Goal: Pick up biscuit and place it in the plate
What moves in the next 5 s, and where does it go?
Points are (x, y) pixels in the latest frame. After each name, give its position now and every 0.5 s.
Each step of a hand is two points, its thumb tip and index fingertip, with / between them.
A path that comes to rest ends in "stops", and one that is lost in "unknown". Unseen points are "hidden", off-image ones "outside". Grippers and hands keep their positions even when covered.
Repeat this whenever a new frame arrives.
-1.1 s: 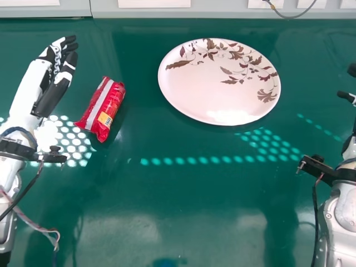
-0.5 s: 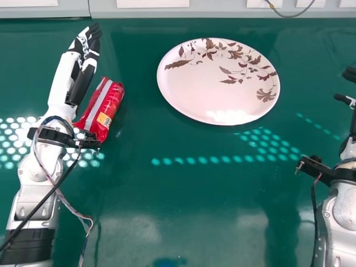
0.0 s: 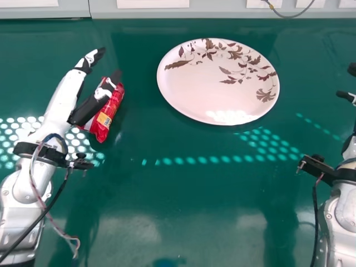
red biscuit packet: (103, 108) (103, 108) (103, 108) (101, 108) (99, 107) (103, 108) (106, 108) (103, 108) (115, 93) (126, 77) (143, 58)
left robot hand: (119, 71)/(105, 49) (125, 100)/(101, 65) (126, 120)/(102, 86) (122, 111)/(98, 88) (117, 102)/(93, 91) (119, 119)/(98, 90) (116, 121)/(94, 92) (117, 123)/(96, 95) (128, 106)/(107, 79) (138, 89)/(117, 63) (154, 69)/(132, 42)
right robot hand: (337, 93)/(348, 69) (337, 92)/(348, 68) (337, 97)/(348, 72) (341, 96)/(351, 71) (345, 96)/(354, 71) (345, 96)/(354, 71) (343, 93)/(352, 68) (344, 92)/(353, 67) (345, 93)/(353, 68) stops

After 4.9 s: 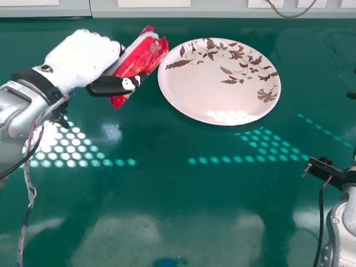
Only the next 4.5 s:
red biscuit packet: (135, 65) (173, 31) (192, 34) (205, 48) (219, 61) (220, 66) (222, 71) (224, 77) stops
left robot hand: (147, 75)/(125, 50) (185, 44)/(161, 12) (202, 47)/(182, 16) (214, 59)/(198, 31) (225, 70)/(215, 45) (228, 63)/(220, 33) (232, 55)/(225, 20) (235, 48)/(231, 8) (156, 0)/(150, 0) (113, 0)/(140, 21)
right robot hand: (347, 95)/(355, 71) (343, 90)/(352, 64) (344, 90)/(353, 64) (346, 91)/(354, 66) (348, 92)/(355, 68) (349, 94)/(355, 70) (350, 96)/(355, 72) (350, 98)/(355, 75) (349, 101)/(355, 77) (347, 102)/(355, 78)

